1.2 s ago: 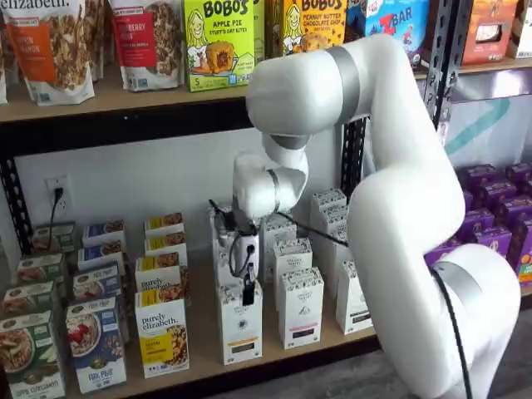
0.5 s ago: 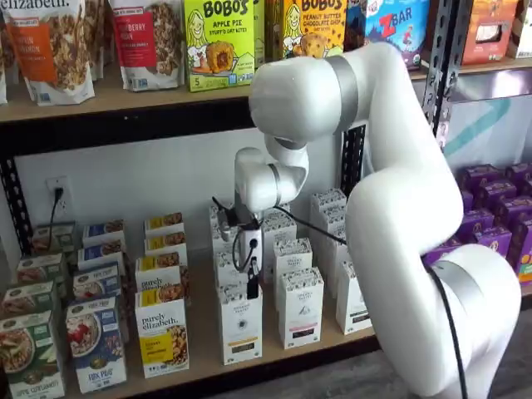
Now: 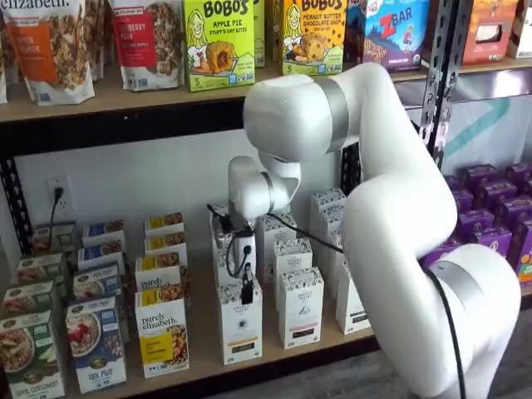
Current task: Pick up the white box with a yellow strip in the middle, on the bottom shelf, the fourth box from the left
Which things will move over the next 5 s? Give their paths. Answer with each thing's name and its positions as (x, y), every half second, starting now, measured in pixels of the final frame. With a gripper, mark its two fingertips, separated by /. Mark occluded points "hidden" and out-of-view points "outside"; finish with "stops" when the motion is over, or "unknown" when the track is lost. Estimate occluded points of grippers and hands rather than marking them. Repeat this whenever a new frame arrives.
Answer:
white box with yellow strip: (240, 323) (240, 323) (240, 323) (240, 323) (240, 323) (241, 322) (243, 322) (245, 326) (248, 330) (251, 323) (253, 316)
gripper: (246, 300)/(239, 277) (246, 305)/(239, 282) (244, 312)/(237, 289) (242, 314)/(236, 293) (242, 312)/(237, 294) (242, 311)/(238, 295) (244, 310)/(240, 296) (244, 313)/(240, 300) (249, 320)/(245, 306) (254, 322)/(249, 307) (257, 312)/(252, 296)

